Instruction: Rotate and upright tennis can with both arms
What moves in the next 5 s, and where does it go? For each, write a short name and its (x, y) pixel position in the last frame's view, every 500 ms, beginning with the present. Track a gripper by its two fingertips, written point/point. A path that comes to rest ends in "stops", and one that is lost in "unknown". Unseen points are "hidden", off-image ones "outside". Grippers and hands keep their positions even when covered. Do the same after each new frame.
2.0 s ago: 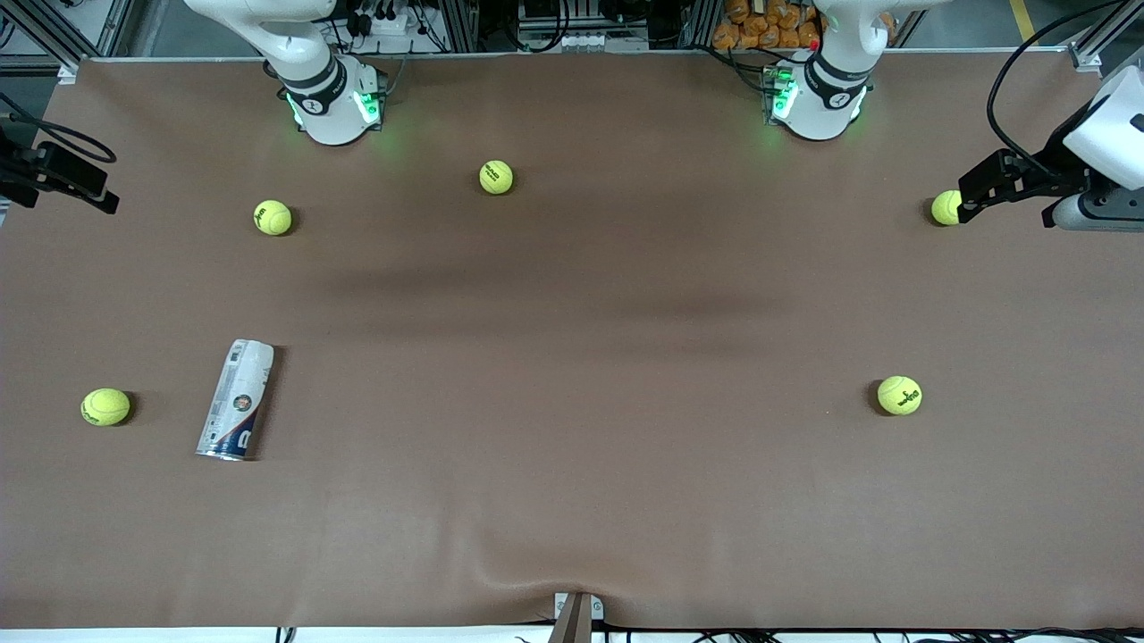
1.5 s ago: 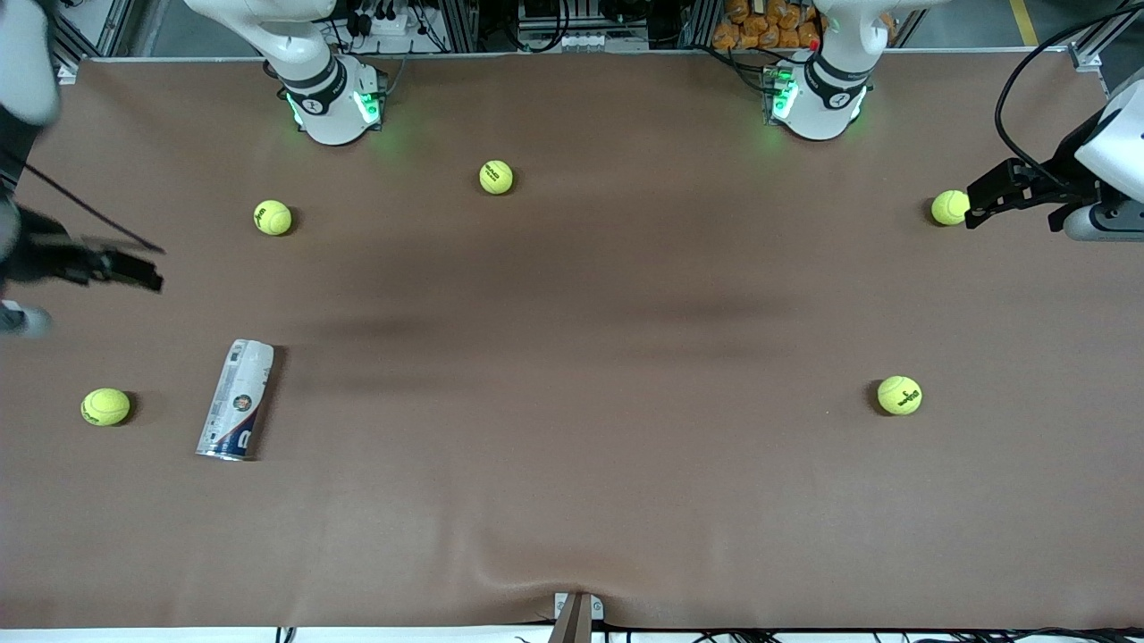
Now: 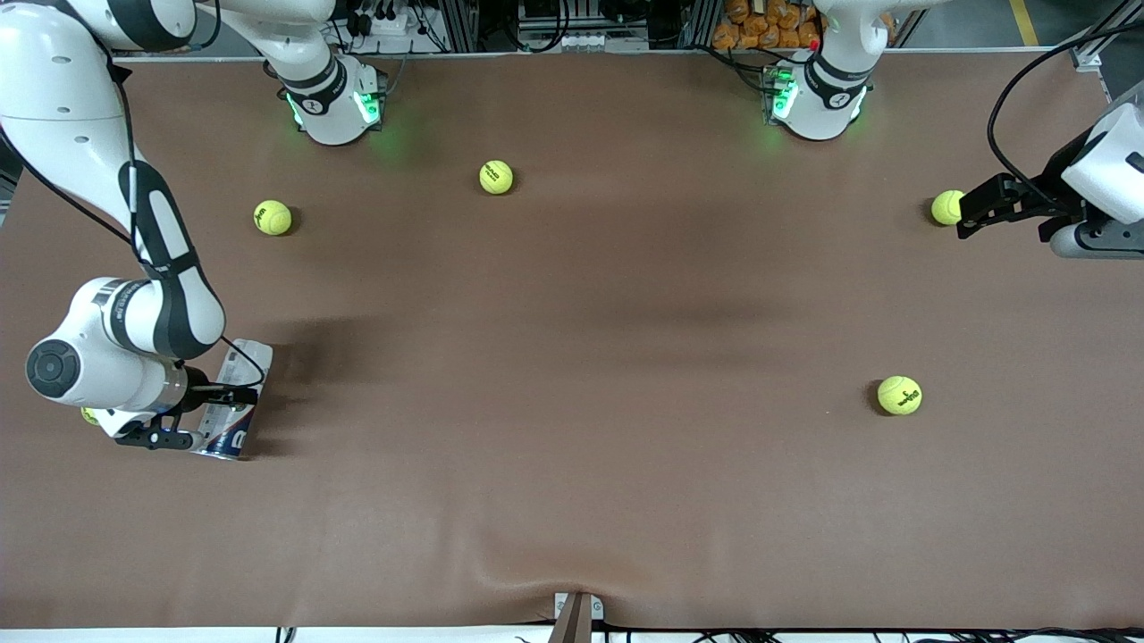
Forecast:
tennis ball can: (236, 400) (234, 402) (295, 404) (373, 407) (449, 406) (507, 388) (543, 382) stops
robot's left gripper: (962, 233)/(1037, 235) (960, 235)/(1035, 237) (960, 235)/(1035, 237) (959, 236)/(1034, 238) (958, 238)/(1033, 240) (958, 240)/(1032, 242) (953, 245)/(1026, 247) (948, 252)/(1020, 254) (931, 264)/(1001, 268) (809, 320)/(863, 326) (659, 359)/(699, 357)
robot's right gripper: (205, 396)/(251, 399) (220, 395)/(256, 396) (216, 415)/(249, 410) (273, 435)/(308, 418) (429, 405)/(453, 376) (530, 384)/(538, 354) (537, 403)/(536, 373) (544, 405)/(541, 364) (546, 406)/(544, 366) (540, 403)/(546, 359) (483, 391)/(518, 351)

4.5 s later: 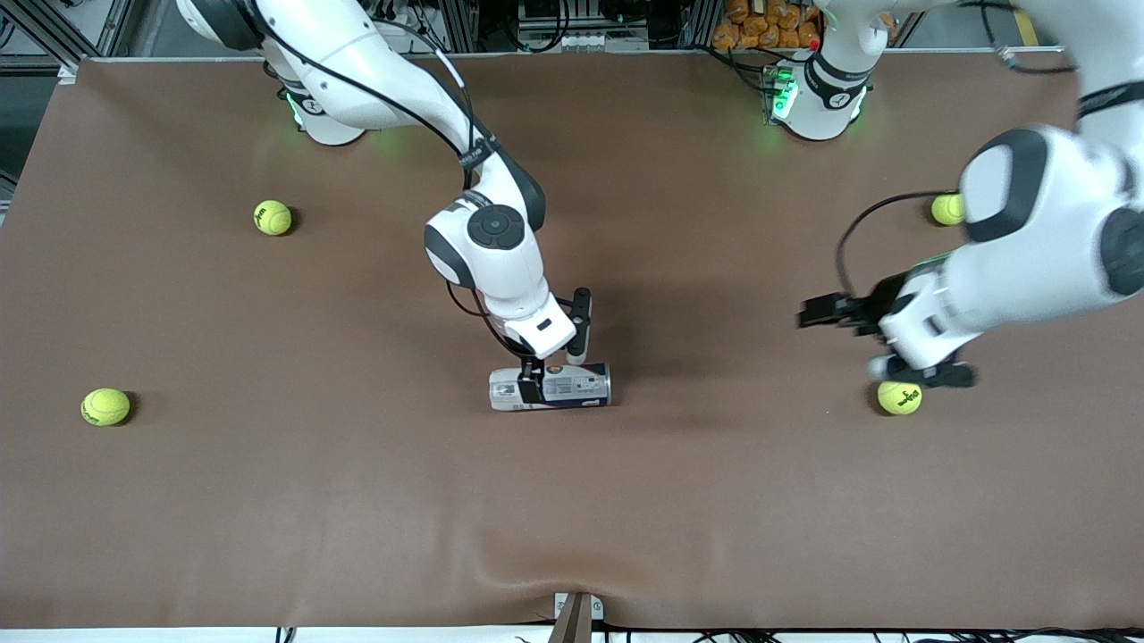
tennis ball can: (551, 386) (551, 386) (551, 386) (549, 386) (545, 385) (536, 386) (533, 387) (550, 376) (555, 359) (556, 350) (562, 347)
robot's left gripper: (797, 324)/(849, 330) (651, 364)/(690, 361) (602, 385)/(626, 372) (595, 386)/(613, 373) (587, 386)/(597, 378) (569, 390)/(570, 388) (556, 390)/(558, 389) (543, 365)/(546, 364) (538, 337)/(541, 338) (536, 326)/(540, 327) (520, 318)/(560, 330)
robot's right gripper: (538, 401)/(545, 357) (472, 394)/(509, 355) (298, 415)/(358, 390) (140, 327)/(212, 314) (47, 260)/(122, 254) (35, 245)/(112, 238) (29, 242)/(101, 239) (27, 238)/(98, 238) stops

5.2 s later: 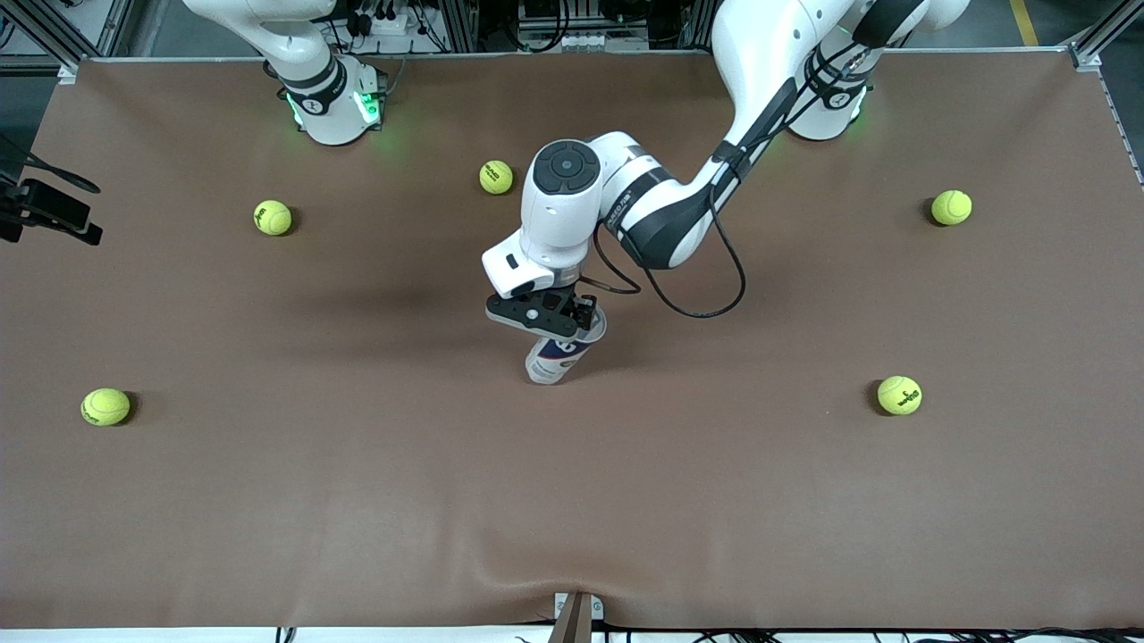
tennis ball can: (565, 347) (566, 347) (558, 352) (551, 345) (536, 336) stops
robot's left gripper: (516, 314)/(565, 330) (507, 316)/(559, 334) (490, 323)/(543, 343) (484, 316)/(536, 335) (478, 312)/(530, 331) (481, 300)/(537, 319) (631, 297)/(703, 301) (828, 292)/(908, 290) (943, 270)/(1025, 261) (962, 256)/(1031, 244) (963, 247)/(1035, 241)
robot's right gripper: (22, 235)/(97, 238) (22, 235)/(97, 238) (22, 235)/(96, 238) (22, 235)/(97, 238) (22, 235)/(97, 238) (23, 235)/(98, 238) (24, 235)/(98, 238) (36, 229)/(110, 230) (46, 228)/(120, 228) stops

